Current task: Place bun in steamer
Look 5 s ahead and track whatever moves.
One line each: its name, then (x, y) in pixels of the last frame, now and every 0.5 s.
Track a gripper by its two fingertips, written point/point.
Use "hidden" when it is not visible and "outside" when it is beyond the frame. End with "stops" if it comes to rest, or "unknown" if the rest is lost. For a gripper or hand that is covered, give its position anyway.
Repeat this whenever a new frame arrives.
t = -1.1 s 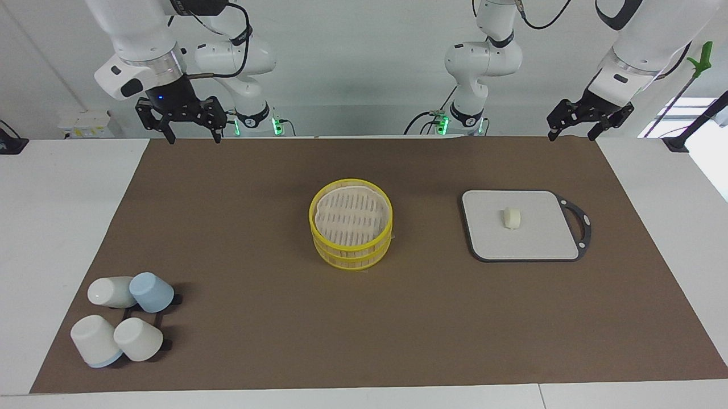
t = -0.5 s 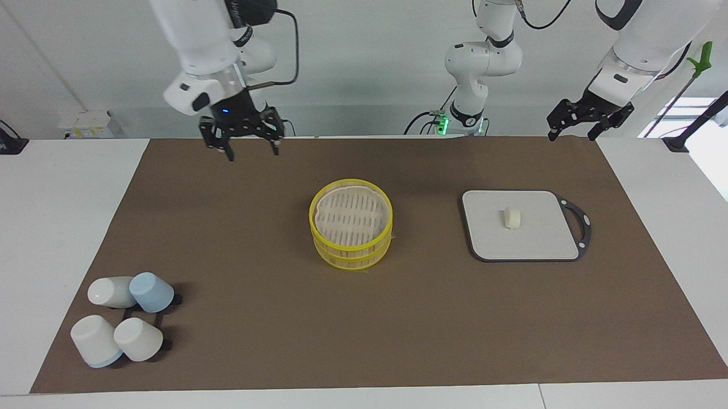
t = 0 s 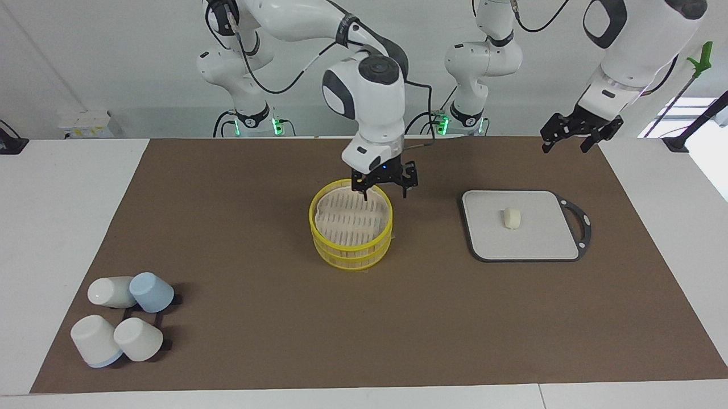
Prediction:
yellow-rimmed steamer lid: (351, 216) (351, 216) (351, 216) (307, 224) (213, 206) (177, 212) (174, 212) (184, 214) (237, 218) (346, 215) (348, 224)
small white bun: (512, 218) (512, 218) (512, 218) (511, 219) (473, 209) (380, 218) (367, 227) (362, 234) (361, 233) hidden hidden
robot's left gripper: (541, 159)/(575, 158) (497, 199)/(527, 201) (494, 212)/(520, 216) (505, 215)/(510, 215) (475, 201)/(478, 201) (366, 215)/(368, 215) (359, 230)/(362, 229) (359, 227)/(385, 219) (464, 181)/(495, 173) (543, 158)/(576, 156) (552, 149)/(587, 146)
robot's right gripper: (373, 206)/(408, 204) (377, 223)/(407, 221) (388, 220)/(392, 220) (329, 219)/(332, 219) (255, 193)/(259, 192) (226, 199)/(229, 198) (227, 199)/(231, 198) (228, 200)/(232, 199) (301, 206)/(305, 205) (387, 211)/(390, 210) (388, 217)/(391, 217)

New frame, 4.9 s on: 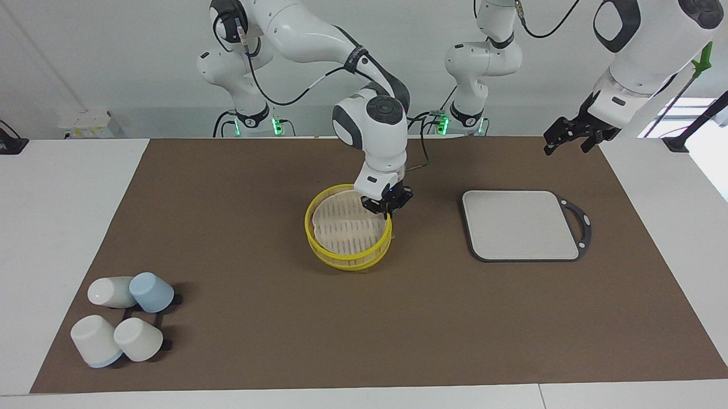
robot's right gripper: (386, 219)/(389, 218) (388, 215)/(391, 215) (389, 213)/(392, 213) (383, 210)/(404, 206) (267, 200)/(306, 197) (186, 177)/(227, 173) (173, 162)/(215, 158) (172, 159)/(214, 155) (167, 161)/(209, 158) (154, 160)/(196, 159) (153, 160)/(195, 159)

